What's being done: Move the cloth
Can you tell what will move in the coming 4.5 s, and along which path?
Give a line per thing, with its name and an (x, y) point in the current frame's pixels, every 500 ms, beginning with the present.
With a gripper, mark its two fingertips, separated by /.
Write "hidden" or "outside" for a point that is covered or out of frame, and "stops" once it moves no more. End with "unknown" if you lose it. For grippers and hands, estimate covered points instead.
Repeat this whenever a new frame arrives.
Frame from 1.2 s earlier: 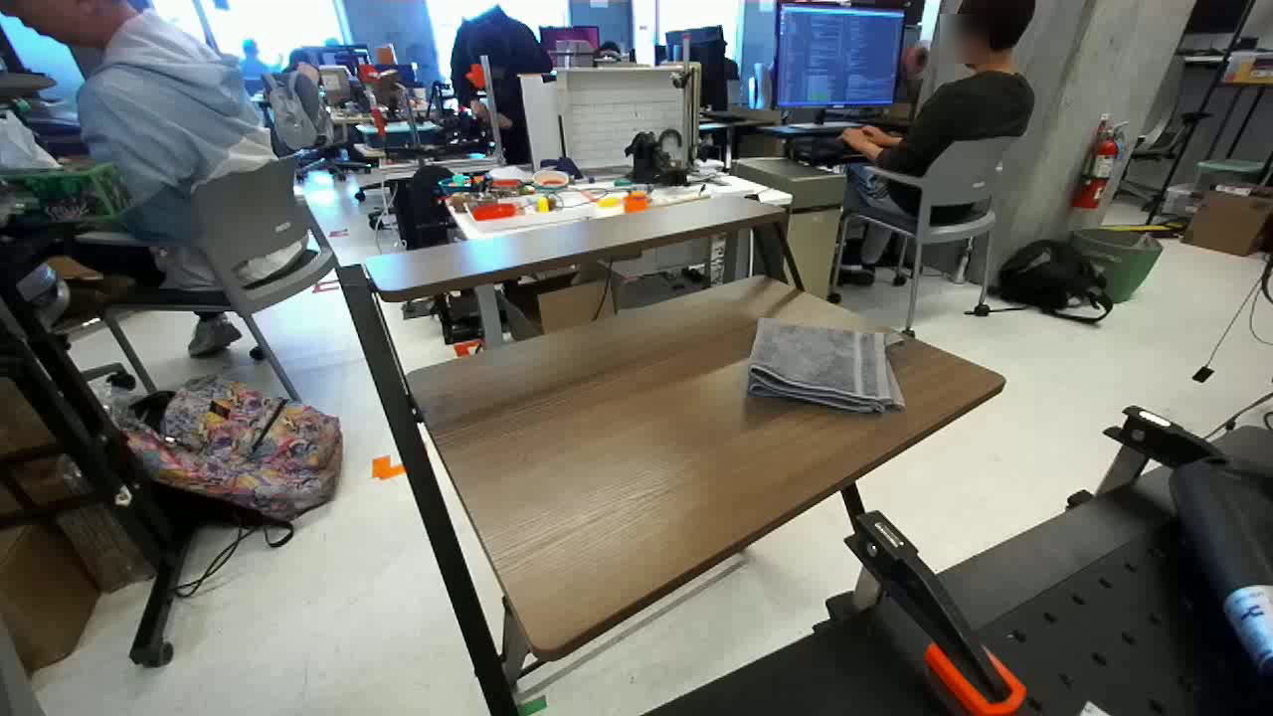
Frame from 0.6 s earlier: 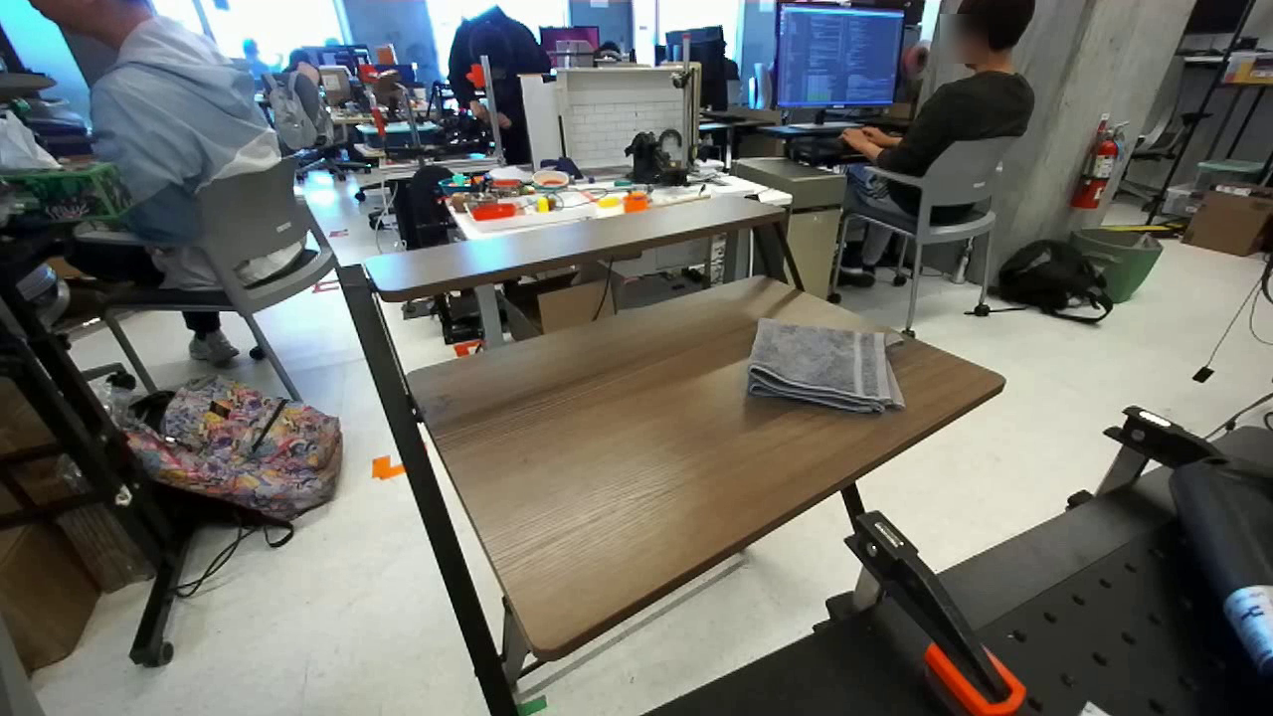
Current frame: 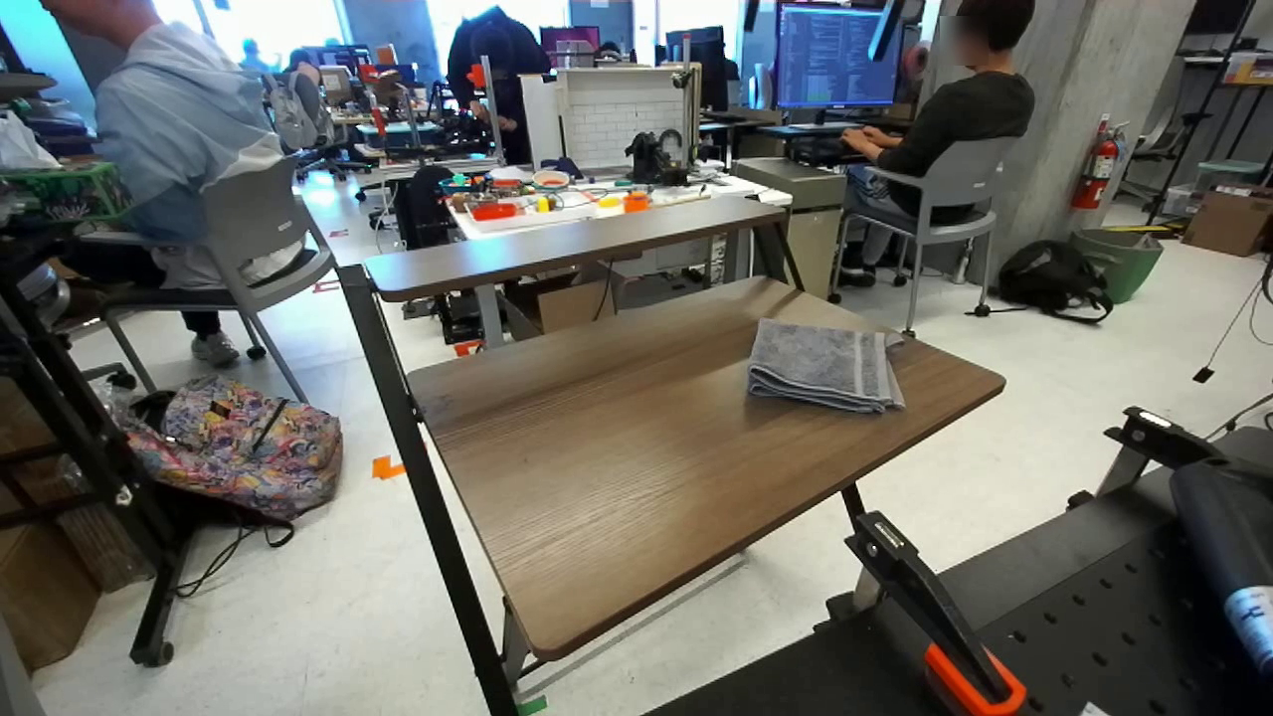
folded gray cloth: (824, 366) (824, 366) (824, 366) (824, 366) (824, 366) (823, 366) (818, 372) (747, 391) (677, 409) (631, 422)
gripper: (872, 56)/(755, 32) (866, 202)/(776, 194) (853, 262)/(779, 254) (852, 306)/(782, 301) (853, 310)/(783, 305) (877, 356)/(806, 355) (865, 376)/(794, 380) (793, 392)/(721, 401) (707, 418)/(632, 429) (682, 410)/(604, 416)

